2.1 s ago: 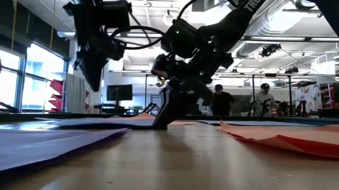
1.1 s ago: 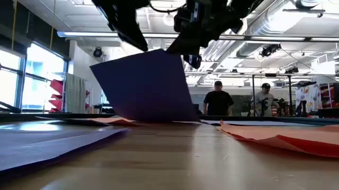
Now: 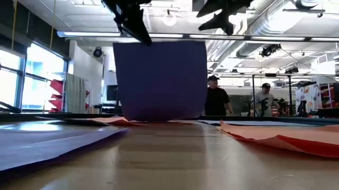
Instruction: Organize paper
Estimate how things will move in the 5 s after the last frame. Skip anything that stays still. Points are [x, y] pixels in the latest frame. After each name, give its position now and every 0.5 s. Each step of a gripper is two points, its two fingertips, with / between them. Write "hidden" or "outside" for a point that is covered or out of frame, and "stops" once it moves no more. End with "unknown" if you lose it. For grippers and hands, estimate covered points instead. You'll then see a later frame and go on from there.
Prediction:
blue paper sheet: [160, 81] [158, 122] [158, 122] [165, 117] [183, 90] [203, 87] [228, 94] [250, 100] [258, 102] [263, 107] [267, 114]
left gripper: [149, 46]/[151, 43] [144, 54]/[147, 52] [129, 62]/[132, 61] [131, 49]/[133, 47] [132, 27]/[135, 25] [140, 22]/[143, 20] [148, 23]/[151, 21] [152, 25]/[155, 22] [154, 24]/[157, 21] [155, 25]/[157, 22] [158, 33]/[160, 30]
right gripper: [197, 16]/[199, 29] [195, 58]/[199, 69] [186, 113]/[189, 117] [194, 123]/[198, 125] [206, 66]/[209, 68] [225, 53]/[227, 55] [250, 57]/[253, 58] [272, 64]/[275, 66] [276, 73]/[281, 74] [280, 84]/[289, 84] [284, 93]/[297, 93]

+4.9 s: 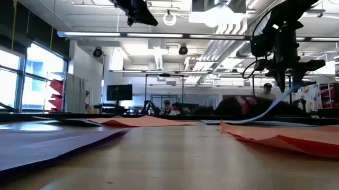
blue paper sheet: [268, 111] [266, 121] stops
left gripper: [156, 26]/[158, 23] [164, 51]/[167, 48] [166, 61]/[168, 59] [166, 61]/[168, 59] [166, 61]/[168, 59] [166, 61]/[168, 59] [160, 61]/[162, 59] [142, 68]/[145, 67] [116, 102]/[118, 101] [102, 123]/[104, 122] [106, 123]/[108, 122]
right gripper: [283, 92]/[296, 92] [287, 98]/[302, 99] [290, 112]/[307, 114] [295, 115]/[312, 119] [300, 119]/[316, 125] [299, 117]/[315, 122] [282, 110]/[295, 112] [246, 104]/[254, 103] [206, 110]/[218, 116] [181, 114]/[196, 124] [181, 115]/[195, 124]

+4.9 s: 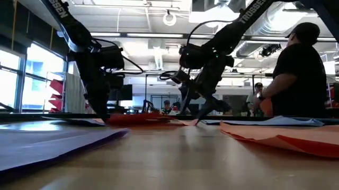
orange paper sheet: [146, 119] [145, 121] [154, 114] [230, 111] [284, 119] [296, 122] [290, 121] [281, 119] [302, 129] [302, 129] [299, 134]
left gripper: [106, 123]/[109, 122] [105, 123]/[108, 122] [120, 89]/[123, 88] [127, 77]/[129, 75] [129, 76]/[131, 73] [130, 75]/[133, 73] stops
right gripper: [180, 114]/[195, 125] [187, 121]/[192, 124] [186, 83]/[190, 84] [255, 72]/[260, 72] [322, 84]/[326, 85] [337, 89]/[338, 91] outside outside outside outside outside

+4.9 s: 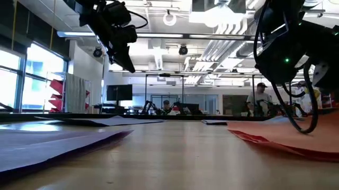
blue paper sheet: [101, 121] [101, 121] [101, 121] [101, 121] [101, 121] [101, 121] [110, 121] [126, 123] stops
left gripper: [132, 73]/[135, 71] [132, 73]/[135, 71] [131, 74]/[133, 72] [118, 79]/[120, 77] [96, 72]/[99, 71] [81, 100]/[84, 99] [76, 120]/[80, 120] [75, 125]/[79, 124] stops
right gripper: outside outside [306, 87]/[323, 98] [191, 69]/[204, 77] [159, 83]/[169, 91] [149, 101]/[161, 103] [148, 104]/[161, 106] [155, 103]/[169, 107] [187, 111]/[199, 111] [185, 122]/[200, 126] [180, 120]/[194, 125]

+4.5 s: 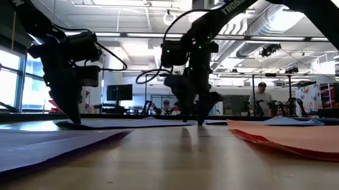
blue paper sheet: [125, 123] [125, 122] [125, 120] [130, 118] [159, 113] [189, 108] [216, 105] [239, 110] [269, 112] [262, 113] [265, 115]
left gripper: [77, 125]/[81, 124] [77, 125]/[81, 124] [77, 125]/[81, 124] [80, 121]/[83, 120] [92, 103]/[95, 102] [104, 85]/[107, 83] [114, 70]/[117, 68] [115, 69]/[118, 68] stops
right gripper: [185, 122]/[200, 126] [180, 120]/[194, 125] [175, 118]/[188, 125] [177, 114]/[188, 122] [205, 102]/[212, 107] [232, 90]/[237, 92] [259, 82]/[261, 82] [280, 94]/[283, 94] [310, 100]/[313, 100] [301, 102]/[304, 101] [305, 105]/[307, 104]

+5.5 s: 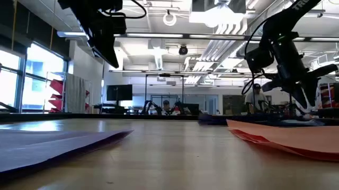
blue paper sheet: [266, 121] [266, 121] [267, 122] [269, 122] [269, 122] [269, 122] [268, 122] [265, 122] [257, 123] [242, 123] [238, 123]
blue paper sheet: [257, 118] [257, 120] [262, 120] [268, 119] [268, 119] [268, 119] [267, 119] [264, 120] [255, 121] [239, 121] [236, 121]
blue paper stack: [261, 123] [261, 123] [262, 123] [263, 123] [263, 123] [263, 123] [262, 124] [259, 124] [252, 124] [237, 125] [233, 125]
left gripper: [116, 69]/[119, 67] [118, 68]/[121, 66] [118, 68]/[121, 66] [118, 68]/[121, 66] [118, 68]/[121, 67] [118, 70]/[121, 68] [121, 77]/[125, 76] [120, 85]/[123, 83] [114, 89]/[117, 88] [118, 87]/[121, 85] [124, 83]/[128, 81]
right gripper: [306, 109]/[314, 106] [236, 92]/[245, 95] [213, 104]/[222, 106] [202, 123]/[210, 122] [205, 105]/[213, 105] [253, 111]/[259, 111] [235, 121]/[242, 121] [235, 118]/[241, 118] [233, 123]/[240, 124] [227, 114]/[235, 114] [239, 97]/[244, 97]

